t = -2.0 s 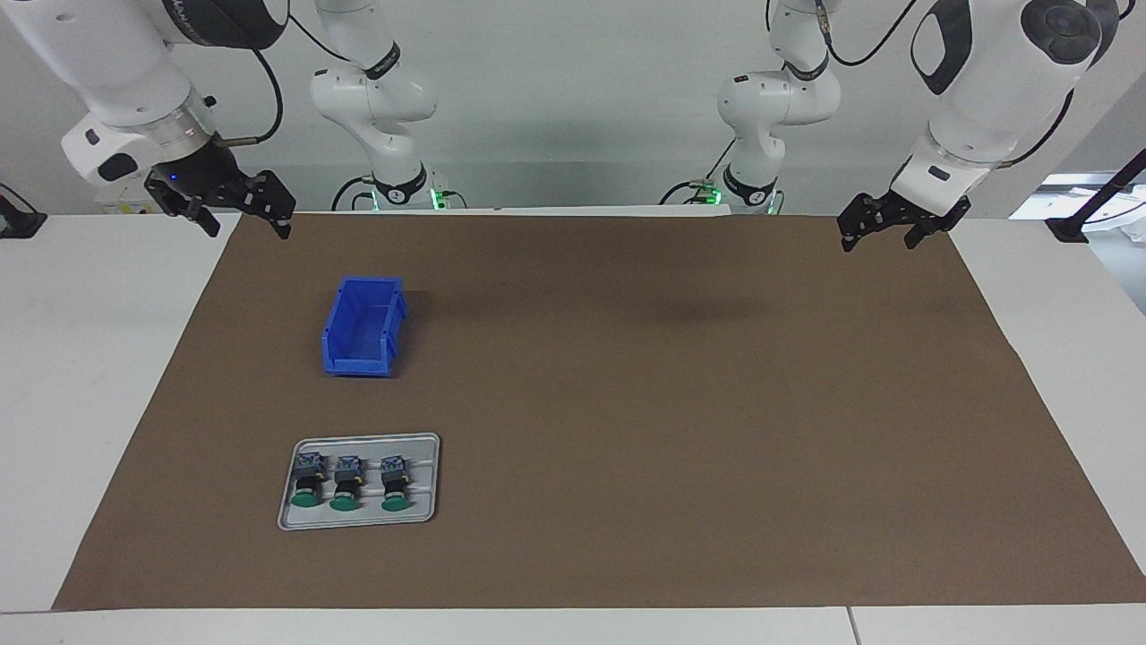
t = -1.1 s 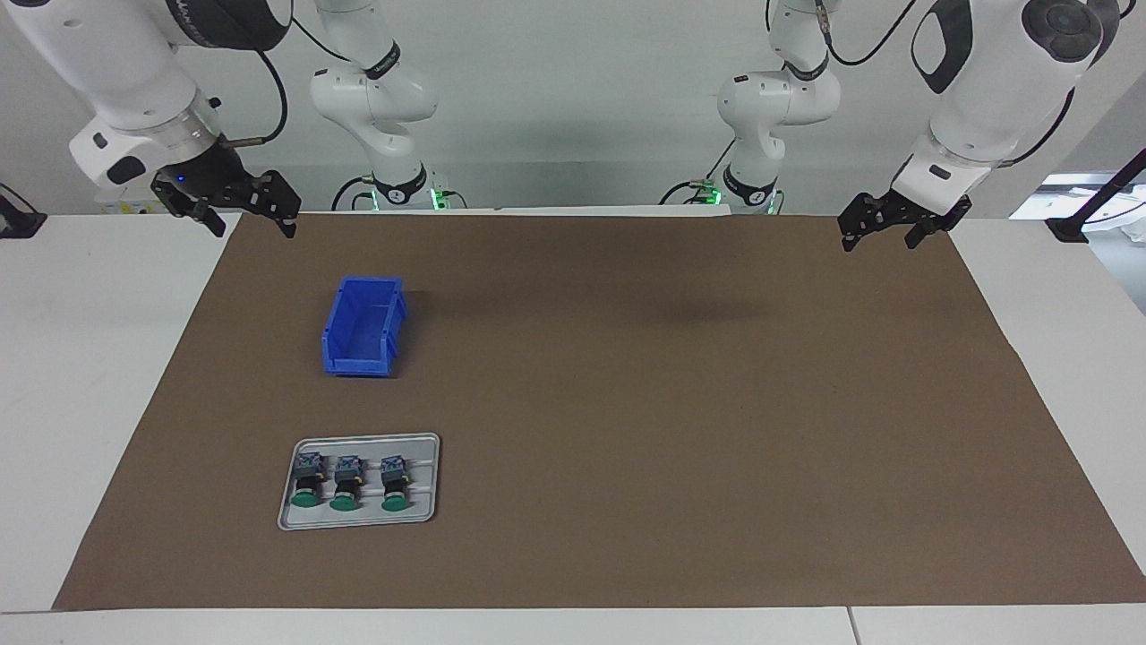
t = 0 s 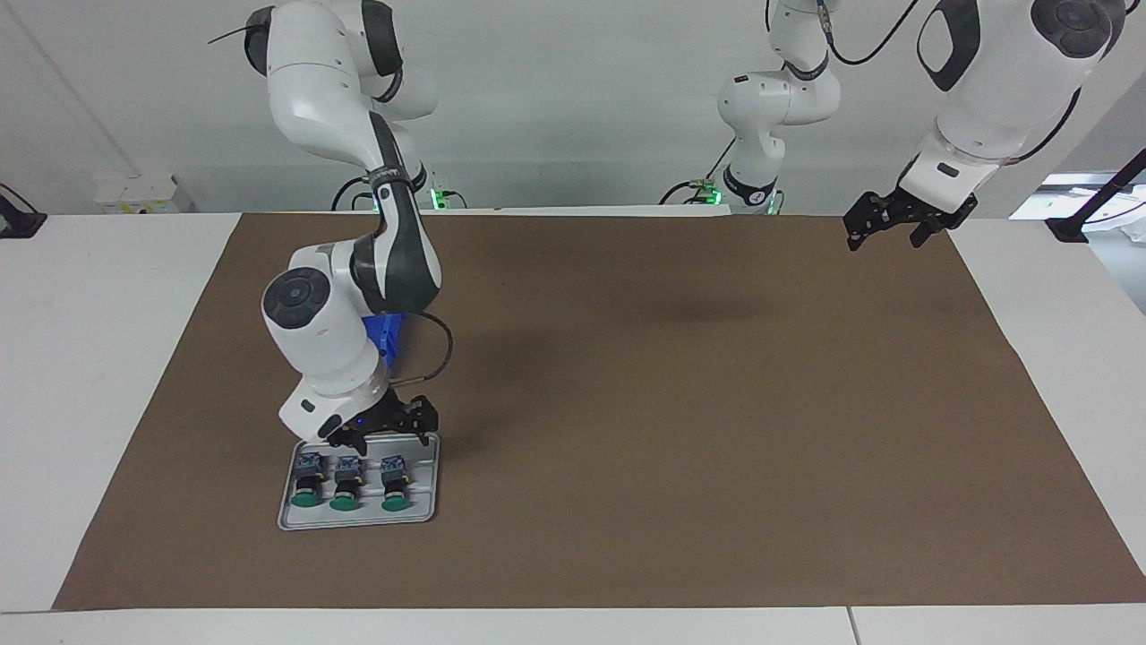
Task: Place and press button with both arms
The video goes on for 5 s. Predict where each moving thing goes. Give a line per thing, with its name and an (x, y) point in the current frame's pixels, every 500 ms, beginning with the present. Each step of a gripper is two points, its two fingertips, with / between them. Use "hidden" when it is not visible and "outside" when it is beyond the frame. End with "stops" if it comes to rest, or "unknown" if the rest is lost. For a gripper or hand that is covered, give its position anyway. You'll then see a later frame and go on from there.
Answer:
green push button: (394, 484) (394, 484) (394, 484) (394, 478) (404, 465) (467, 413) (531, 360) (588, 317) (607, 332) (620, 343) (622, 346)
robot's right gripper: (366, 450)/(423, 441) (364, 472)/(420, 460) (368, 485)/(420, 472) (383, 481)/(411, 473) (382, 461)/(405, 454) (452, 374)/(477, 372) (554, 318)/(575, 325) (593, 308)/(605, 324) (621, 328)/(625, 346) (626, 339)/(629, 357) (630, 335)/(636, 365)

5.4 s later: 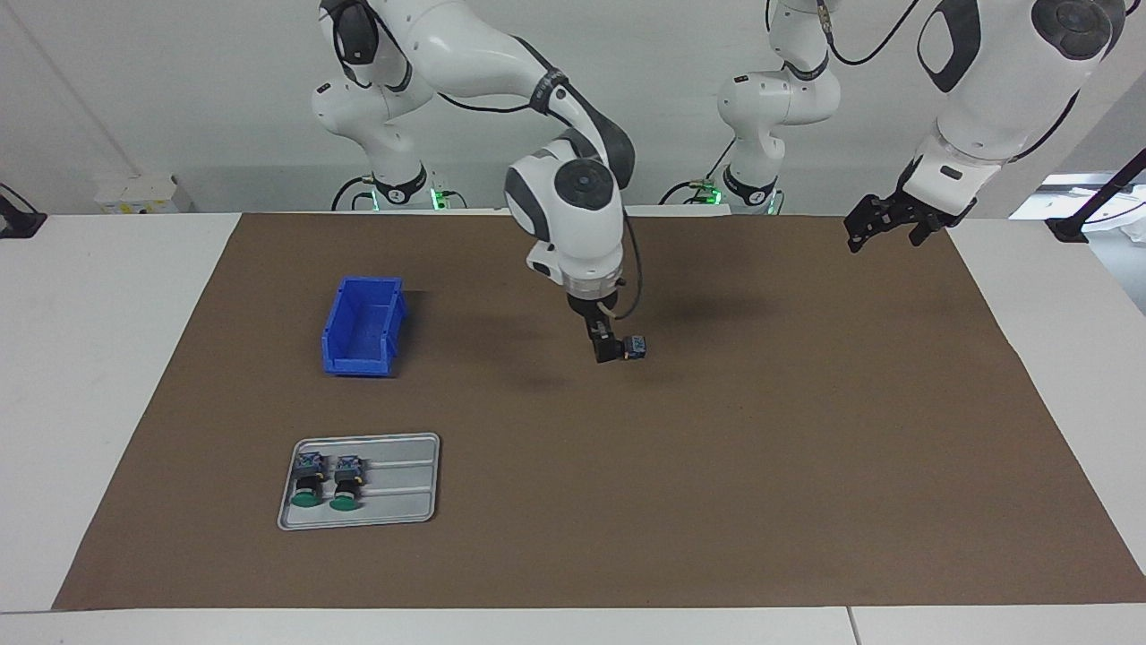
robot's left gripper: (858, 247)/(915, 240) (856, 249)/(911, 238) (826, 264)/(871, 239) (740, 296)/(765, 257) (676, 338)/(686, 294) (629, 350)/(631, 306) (619, 358)/(618, 316) (617, 365)/(615, 324) (616, 362)/(615, 333) (614, 357)/(614, 342) (625, 363)/(623, 349)
robot's right gripper: (594, 318)/(607, 359) (448, 294)/(480, 333) (295, 254)/(351, 271) (240, 227)/(305, 229) stops

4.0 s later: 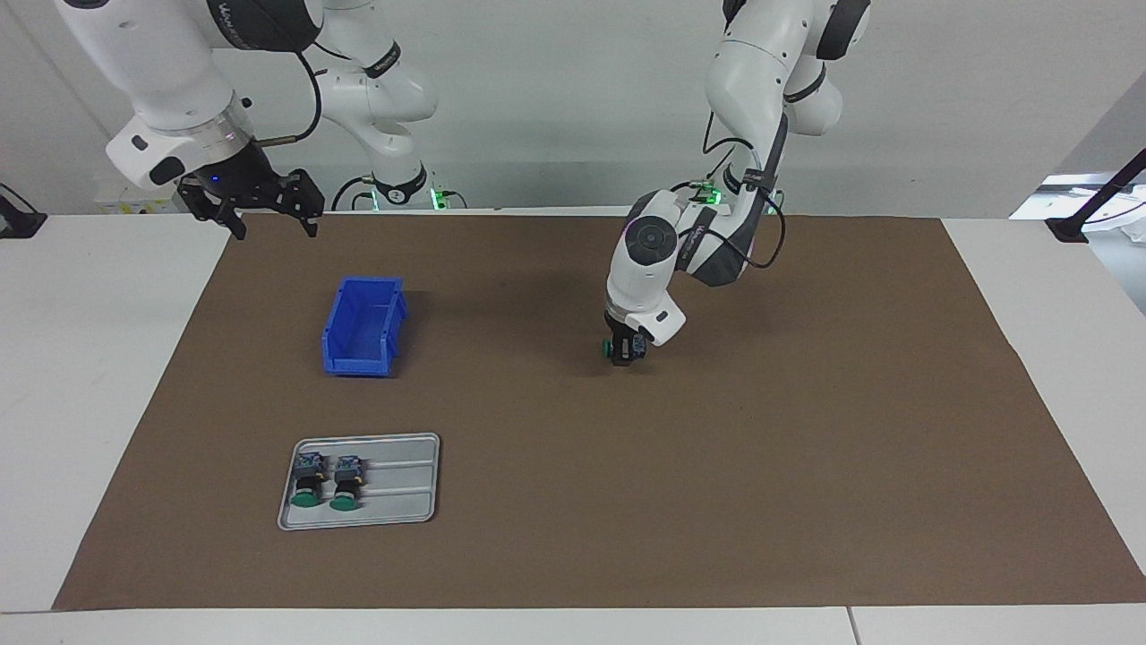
green push button: (623, 348) (635, 350) (646, 353) (655, 354) (659, 353) (663, 352) (664, 352) (660, 354) (651, 350) (640, 351) (630, 350)
robot's left gripper: (616, 362)/(615, 334) (614, 357)/(614, 343) (629, 364)/(627, 349) (650, 367)/(648, 352) (654, 369)/(652, 353) (659, 363)/(657, 347) (659, 365)/(655, 350) (660, 363)/(657, 349) (647, 359)/(643, 345) (637, 358)/(634, 344) (625, 356)/(621, 342)

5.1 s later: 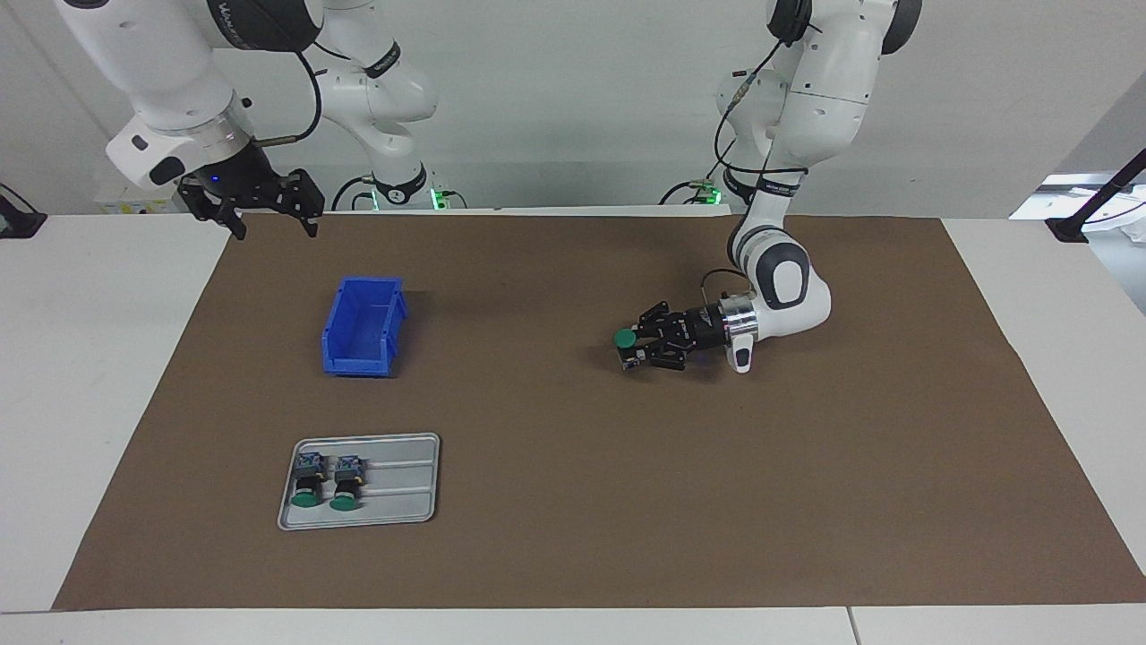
robot's left gripper: (624, 356)/(620, 343) (616, 356)/(612, 343) (616, 357)/(613, 344) (613, 357)/(610, 343) (614, 357)/(611, 344) (617, 362)/(612, 344) (623, 368)/(615, 338) (629, 367)/(617, 330) (639, 354)/(630, 317) (689, 348)/(687, 314) (766, 345)/(775, 312)

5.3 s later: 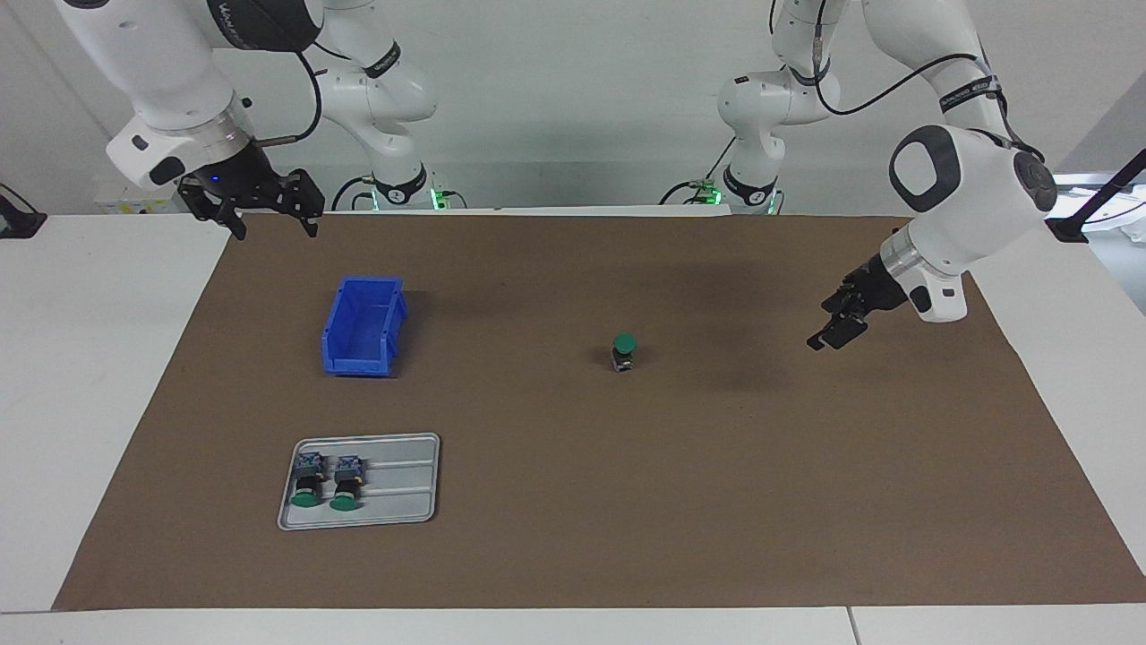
robot's left gripper: (814, 345)/(826, 310) (859, 332)/(880, 298) (920, 280)/(961, 259) (934, 243)/(985, 229) (909, 233)/(965, 224) (876, 231)/(935, 226) (823, 229)/(880, 228) (739, 279)/(750, 278) (672, 327)/(674, 327) (638, 340)/(638, 340) (632, 347)/(632, 347)

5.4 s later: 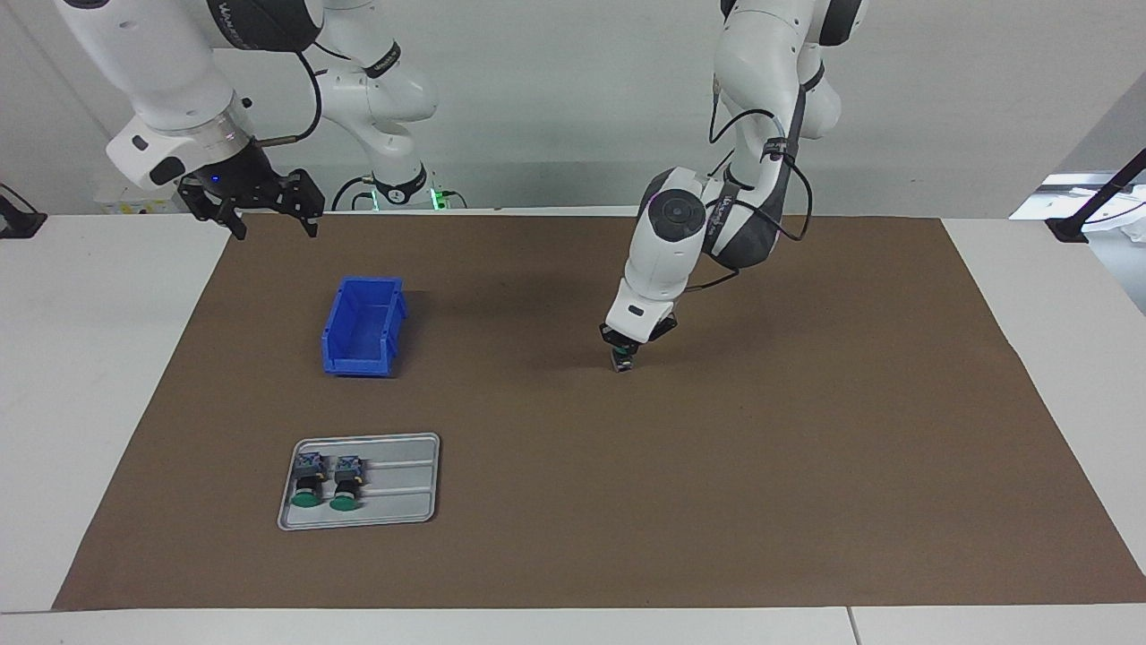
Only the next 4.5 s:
robot's left gripper: (630, 351)/(630, 351) (628, 351)/(628, 351) (634, 347)/(637, 346) (703, 334)/(740, 324) (816, 306)/(867, 296) (866, 259)/(920, 249) (868, 252)/(922, 242) (876, 250)/(930, 240) (885, 250)/(939, 239) (888, 249)/(942, 238)
robot's right gripper: (245, 234)/(311, 232) (245, 234)/(311, 232) (245, 234)/(311, 232) (245, 234)/(311, 232) (247, 233)/(313, 230) (328, 230)/(392, 216) (527, 257)/(585, 245) (634, 321)/(685, 310) (614, 357)/(659, 342) (607, 363)/(646, 350)

